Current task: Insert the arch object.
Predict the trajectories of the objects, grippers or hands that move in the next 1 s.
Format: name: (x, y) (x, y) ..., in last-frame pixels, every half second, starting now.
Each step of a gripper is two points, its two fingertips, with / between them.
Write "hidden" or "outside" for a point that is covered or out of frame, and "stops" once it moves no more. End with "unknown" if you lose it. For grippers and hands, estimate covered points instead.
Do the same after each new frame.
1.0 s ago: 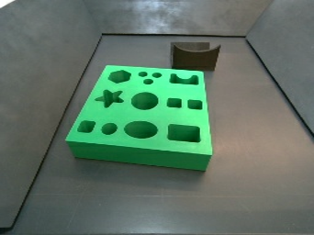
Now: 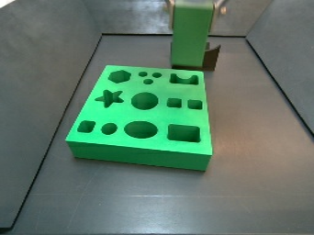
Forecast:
green arch peg: (191, 32) (188, 51) (189, 65)
robot gripper: (171, 29)/(210, 31) (170, 48)/(207, 50) (172, 64)/(206, 66)

